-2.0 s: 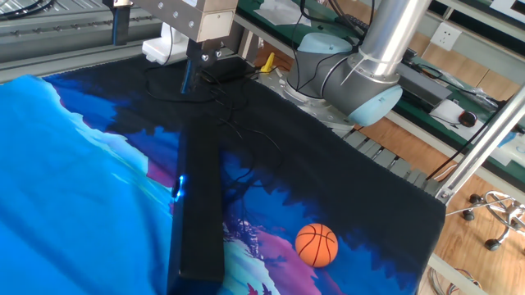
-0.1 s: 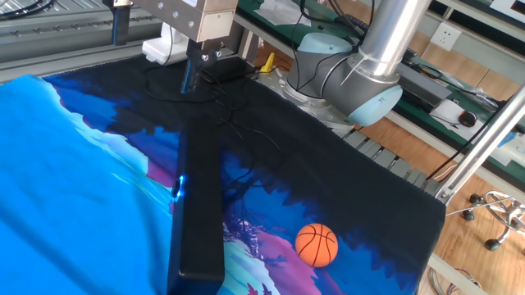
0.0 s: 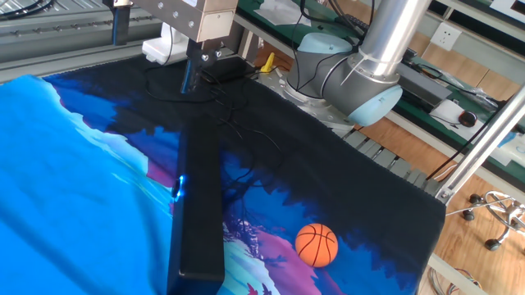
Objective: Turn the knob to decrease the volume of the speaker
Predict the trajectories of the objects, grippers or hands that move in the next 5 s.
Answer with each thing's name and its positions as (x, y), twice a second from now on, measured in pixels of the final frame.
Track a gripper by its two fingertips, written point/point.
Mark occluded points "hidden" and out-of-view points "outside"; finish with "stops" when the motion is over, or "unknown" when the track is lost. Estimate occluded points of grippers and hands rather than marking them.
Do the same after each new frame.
robot gripper: (119, 44)/(187, 93) (119, 44)/(187, 93) (119, 44)/(187, 93) (129, 49)/(198, 91) (148, 59)/(209, 89) (156, 66)/(196, 85) (164, 76)/(176, 81) (164, 79)/(171, 81) (166, 83)/(172, 85) (167, 88)/(173, 90) (168, 89)/(174, 91)

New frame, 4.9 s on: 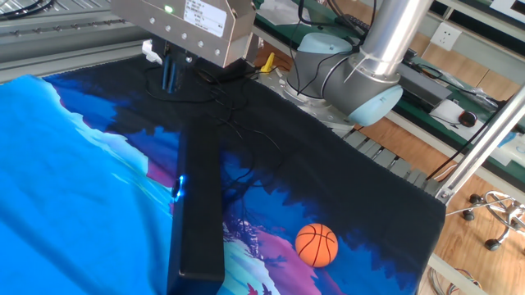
robot gripper: (167, 90)/(173, 93) (173, 83)/(179, 85) (175, 77)/(182, 80) (130, 140)/(137, 143) (137, 185)/(145, 188) (159, 197)/(166, 200) (161, 194)/(168, 198) (163, 191)/(170, 194) (167, 186)/(175, 188) stops

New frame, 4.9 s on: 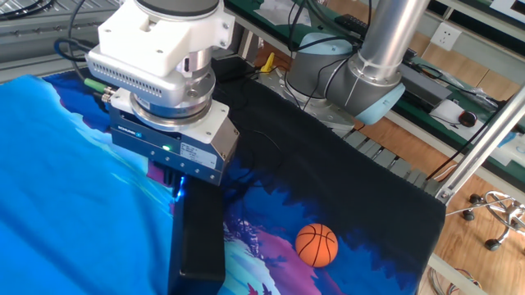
robot gripper: (167, 185)/(175, 188) (167, 185)/(175, 187) (168, 183)/(176, 185) (169, 181)/(176, 184) (170, 178)/(177, 181) (171, 176)/(178, 179) (173, 174)/(180, 177) (171, 169)/(179, 171) (169, 167)/(177, 170) (167, 173)/(176, 175) (170, 186)/(178, 188)

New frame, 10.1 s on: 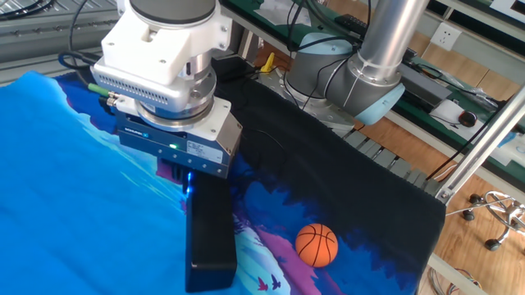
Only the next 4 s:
robot gripper: (176, 179)/(183, 182) (176, 177)/(184, 179) (176, 175)/(184, 178) (177, 174)/(184, 176) (177, 173)/(185, 176) (167, 161)/(175, 163) (107, 131)/(116, 134) (31, 145)/(37, 147) (7, 150)/(13, 153)

